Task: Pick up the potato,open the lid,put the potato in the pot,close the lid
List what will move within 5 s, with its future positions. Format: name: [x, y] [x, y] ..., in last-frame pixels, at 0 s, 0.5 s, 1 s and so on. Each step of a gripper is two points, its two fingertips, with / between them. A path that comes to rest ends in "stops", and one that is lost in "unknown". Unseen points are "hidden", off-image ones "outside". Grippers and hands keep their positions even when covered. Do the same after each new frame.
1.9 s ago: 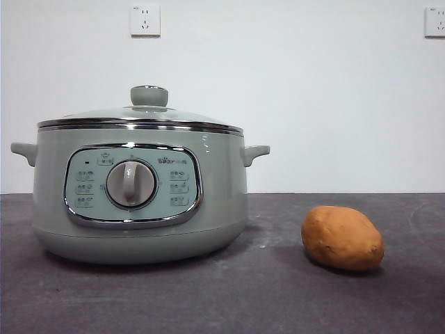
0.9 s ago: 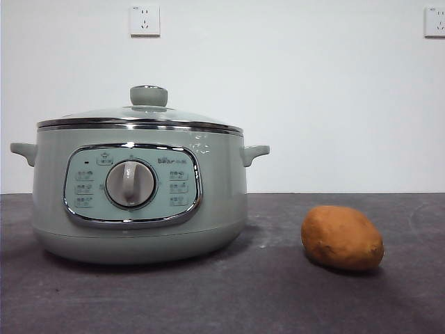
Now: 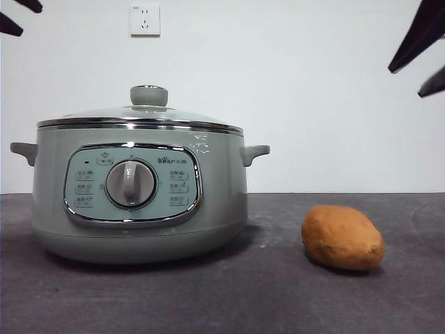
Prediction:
orange-brown potato: [342, 238] [342, 238] [344, 238] [362, 192] [378, 145] [387, 126] [386, 125] [330, 97] [213, 81] hidden hidden
glass pot lid with knob: [141, 115] [141, 115] [141, 115] [141, 115] [141, 115] [141, 115] [134, 85] [125, 50] hidden hidden hidden
left gripper: [22, 33]/[41, 10] [17, 39]/[46, 4] [15, 42]/[48, 1] [30, 47]/[63, 9] [88, 75]/[127, 49] [132, 99]/[174, 89] [123, 69]/[164, 64] [112, 29]/[154, 22] outside outside outside
right gripper: [391, 71]/[420, 95] [324, 154]/[387, 165] [305, 223]/[375, 219] [323, 198]/[395, 187] [337, 150]/[414, 140] [345, 132]/[424, 122] [345, 131]/[422, 121] [294, 99]/[363, 95] [180, 88]/[236, 91] [126, 174]/[177, 179] [114, 186]/[174, 193]

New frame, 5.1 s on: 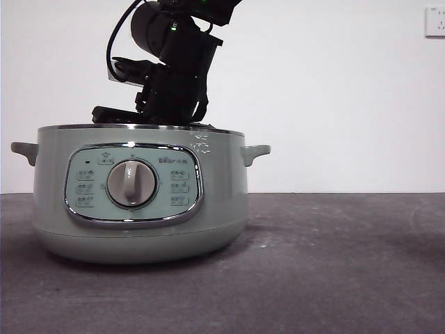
glass pot lid with knob: hidden [78, 3] [123, 68] [140, 106] [139, 109] [141, 113] stops
left gripper: outside outside [118, 41]/[158, 45] [133, 88]/[172, 90] [132, 95]/[173, 96] [128, 104]/[175, 102] [125, 109]/[176, 106] outside [12, 3]/[31, 0] outside outside
right gripper: [113, 186]/[175, 193] [197, 38]/[248, 53] outside outside outside outside outside outside outside [408, 7]/[412, 12] [414, 20]/[419, 26]

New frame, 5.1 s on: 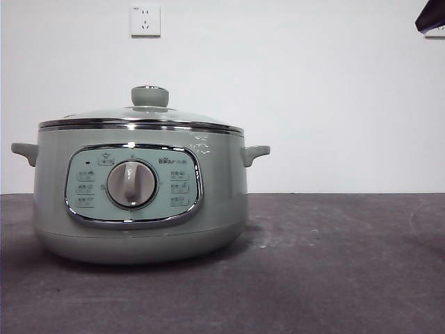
right gripper: [416, 26]/[421, 32] [421, 33]/[426, 40] [421, 33]/[426, 40] [421, 33]/[426, 40] outside outside outside outside outside outside outside

